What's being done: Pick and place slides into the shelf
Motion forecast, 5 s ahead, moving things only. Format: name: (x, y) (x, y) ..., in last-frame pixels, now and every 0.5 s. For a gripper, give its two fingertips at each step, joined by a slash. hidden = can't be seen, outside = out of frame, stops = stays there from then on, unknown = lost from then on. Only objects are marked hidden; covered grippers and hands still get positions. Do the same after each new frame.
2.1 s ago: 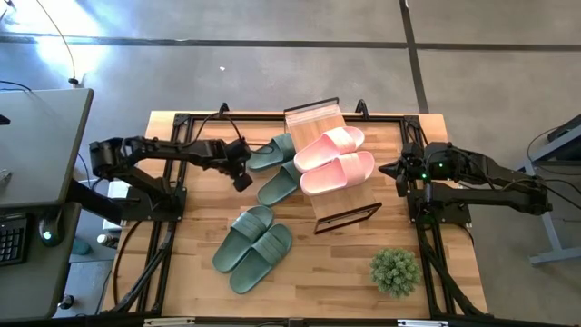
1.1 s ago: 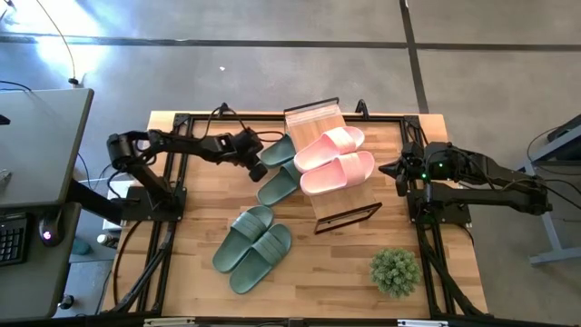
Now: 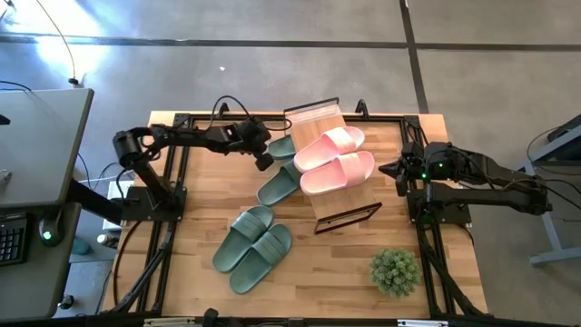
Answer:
green slide sandal: (287, 178) (287, 178) (287, 178) (287, 178) (287, 178) (293, 174) (297, 172) stops
green slide sandal: (242, 238) (242, 238) (242, 238) (242, 238) (242, 239) (247, 233) (250, 227) (242, 229) (230, 236) stops
robot's left gripper: (267, 147)/(267, 147) (278, 158)/(278, 158) (281, 178)/(281, 179) (277, 203)/(272, 207) (270, 215)/(269, 216) (274, 208)/(274, 208) (274, 198)/(274, 198) (266, 206)/(266, 206) (253, 214)/(253, 214) (249, 185)/(249, 185) (256, 188)/(256, 188)

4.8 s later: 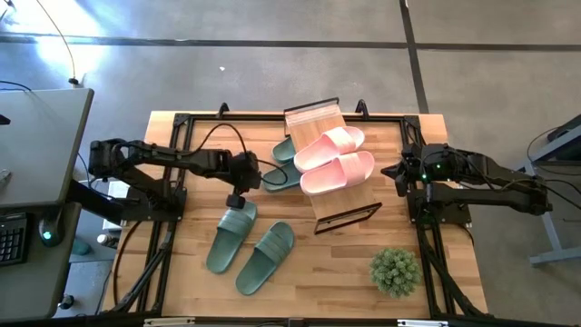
green slide sandal: (297, 172) (300, 171) (305, 169) (308, 167) (308, 167) (308, 167) (311, 166) (314, 164) stops
robot's left gripper: (255, 187)/(255, 187) (264, 186)/(264, 186) (274, 182)/(274, 182) (281, 176)/(281, 176) (269, 179)/(269, 179) (272, 183)/(272, 183) (276, 182)/(276, 182) (280, 177)/(280, 177) (281, 176)/(281, 176) (274, 167)/(274, 167) (262, 174)/(262, 174)

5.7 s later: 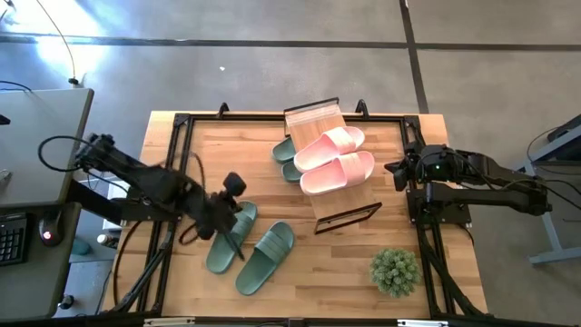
green slide sandal: (265, 258) (265, 258) (265, 258) (265, 258) (268, 255) (274, 243) (281, 225) (290, 216) (298, 215) (303, 217) (304, 216)
robot's left gripper: (242, 209)/(242, 209) (232, 224)/(232, 225) (240, 239)/(234, 246) (266, 249)/(258, 256) (272, 245)/(265, 251) (272, 240)/(272, 241) (280, 220)/(280, 220) (294, 212)/(294, 212) (303, 207)/(303, 207) (308, 211)/(308, 211) (309, 213)/(306, 215)

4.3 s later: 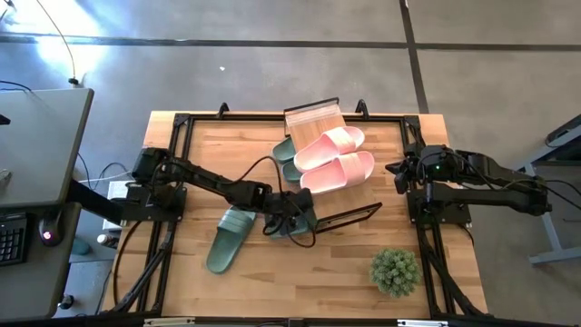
green slide sandal: (303, 217) (304, 216) (305, 215) (305, 214) (305, 214) (305, 214) (307, 214) (312, 213) (317, 212) (319, 211) (326, 207)
robot's left gripper: (305, 211)/(305, 211) (308, 211)/(307, 211) (305, 203)/(299, 205) (269, 198)/(266, 201) (262, 231)/(262, 231) (261, 233)/(261, 233) (273, 229)/(273, 229) (281, 228)/(281, 228) (288, 226)/(288, 226) (290, 224)/(290, 224) (291, 214)/(291, 214)
robot's right gripper: (385, 167)/(385, 167) (385, 167)/(385, 167) (385, 167)/(385, 167) (386, 167)/(386, 167) (386, 169)/(386, 169) (387, 168)/(387, 168) (387, 168)/(387, 168) (387, 168)/(387, 168) (388, 170)/(388, 170) (380, 193)/(380, 193) (376, 189)/(376, 189)

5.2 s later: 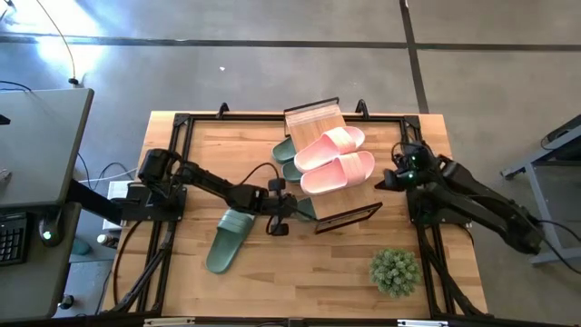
robot's left gripper: (292, 209)/(292, 209) (298, 208)/(298, 208) (299, 209)/(299, 209) (300, 210)/(300, 210) (300, 210)/(300, 210) (302, 212)/(302, 212) (303, 213)/(303, 213) (303, 213)/(303, 213) (302, 211)/(302, 211) (289, 198)/(289, 198) (256, 221)/(256, 221)
robot's right gripper: (375, 187)/(375, 187) (374, 185)/(374, 185) (371, 184)/(371, 184) (368, 182)/(368, 182) (364, 181)/(364, 181) (365, 189)/(365, 189) (367, 192)/(367, 192) (369, 193)/(369, 193) (370, 185)/(370, 185) (376, 176)/(376, 176) (378, 170)/(378, 170)

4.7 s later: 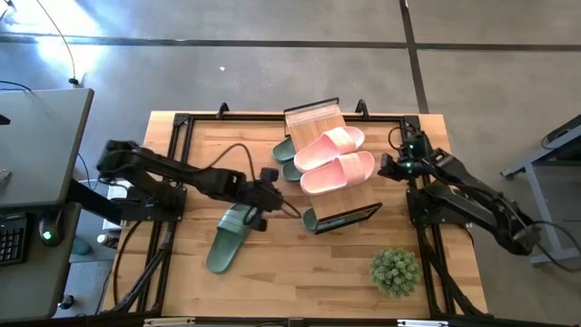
green slide sandal: (231, 236) (231, 236) (231, 236) (232, 236) (234, 233) (236, 227) (235, 214) (238, 224) (248, 227) (258, 215) (268, 204)
robot's left gripper: (283, 203)/(283, 203) (240, 221)/(240, 221) (227, 235)/(227, 236) (235, 233)/(227, 241) (238, 225)/(233, 231) (241, 220)/(241, 220) (237, 200)/(237, 200) (244, 213)/(244, 213) (259, 223)/(259, 223) (263, 198)/(263, 198) (275, 197)/(275, 197)

